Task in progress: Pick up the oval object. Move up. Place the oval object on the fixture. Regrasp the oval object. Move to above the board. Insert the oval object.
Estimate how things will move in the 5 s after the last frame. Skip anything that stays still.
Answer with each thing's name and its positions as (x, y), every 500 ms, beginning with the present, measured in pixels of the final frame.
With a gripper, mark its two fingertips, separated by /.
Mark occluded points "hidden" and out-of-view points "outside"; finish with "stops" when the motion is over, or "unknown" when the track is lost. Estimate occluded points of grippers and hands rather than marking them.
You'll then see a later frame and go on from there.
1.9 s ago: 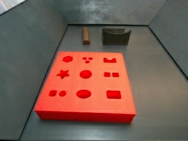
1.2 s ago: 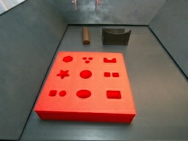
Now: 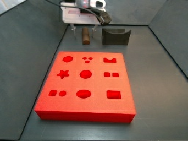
brown oval peg: (86, 36) (86, 36) (86, 36) (86, 36) (84, 36) (83, 36) (83, 37) (83, 30) (82, 21) (82, 10) (84, 3)
gripper: (92, 36)/(77, 36) (92, 36)/(77, 36) (92, 36)/(77, 37) (91, 35)/(76, 36) (88, 36)/(79, 37) (87, 37)/(80, 37) (87, 37)/(80, 38) (88, 33)/(81, 34) (87, 24)/(80, 24) (87, 12)/(79, 13) (88, 1)/(79, 1)

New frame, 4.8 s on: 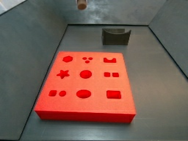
brown oval peg: (82, 3) (88, 3) (97, 4) (108, 3) (117, 1) (118, 1) (118, 3) (119, 16) (118, 29) (118, 31) (118, 31)
gripper: (87, 3)/(78, 4) (92, 4)/(84, 4) (104, 6)/(95, 7) (113, 7)/(103, 8) (121, 4)/(112, 5) (125, 4)/(115, 4) (124, 5)/(115, 6) (122, 23)/(114, 23) (121, 34)/(113, 34) (128, 28)/(110, 28) (131, 14)/(112, 13)

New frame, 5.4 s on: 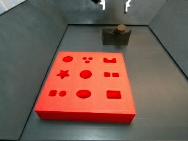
gripper: (125, 13)/(105, 12) (114, 13)/(95, 12) (102, 25)/(83, 22) (100, 32)/(83, 26) (99, 34)/(86, 24) (97, 35)/(90, 20) (95, 34)/(93, 16) (92, 34)/(94, 15) (91, 34)/(93, 15) (95, 34)/(95, 14) (103, 34)/(103, 14)

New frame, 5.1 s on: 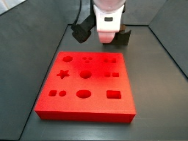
brown oval peg: (118, 31) hidden hidden hidden hidden (125, 7) hidden hidden hidden (81, 1) (84, 3)
gripper: (104, 34)/(104, 14) (109, 34)/(110, 15) (114, 34)/(114, 15) (117, 34)/(118, 15) (120, 21)/(119, 11) (126, 2)/outside outside outside outside outside outside

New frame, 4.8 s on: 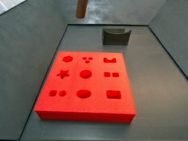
brown oval peg: (82, 2) (87, 4) (85, 8) (85, 23) (83, 49) (85, 61) (87, 66) (87, 65) (84, 65) stops
gripper: outside outside outside outside (88, 41)/(74, 33) (89, 53)/(76, 44) (89, 59)/(79, 49) (88, 58)/(82, 47) (78, 62)/(77, 49) (84, 62)/(83, 49) (81, 61)/(81, 49)

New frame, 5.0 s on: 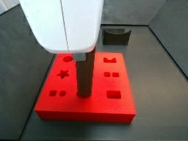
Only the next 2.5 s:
brown oval peg: (85, 65) (84, 69) (84, 73) (86, 76) (89, 79) (91, 81)
red board with shaped holes: (87, 84) (87, 84) (87, 83) (89, 82) (91, 81) (93, 80)
gripper: (81, 61)/(81, 49) (80, 63)/(80, 51) (80, 67)/(80, 55) (83, 77)/(83, 65) (89, 79)/(88, 67) (89, 79)/(88, 67)

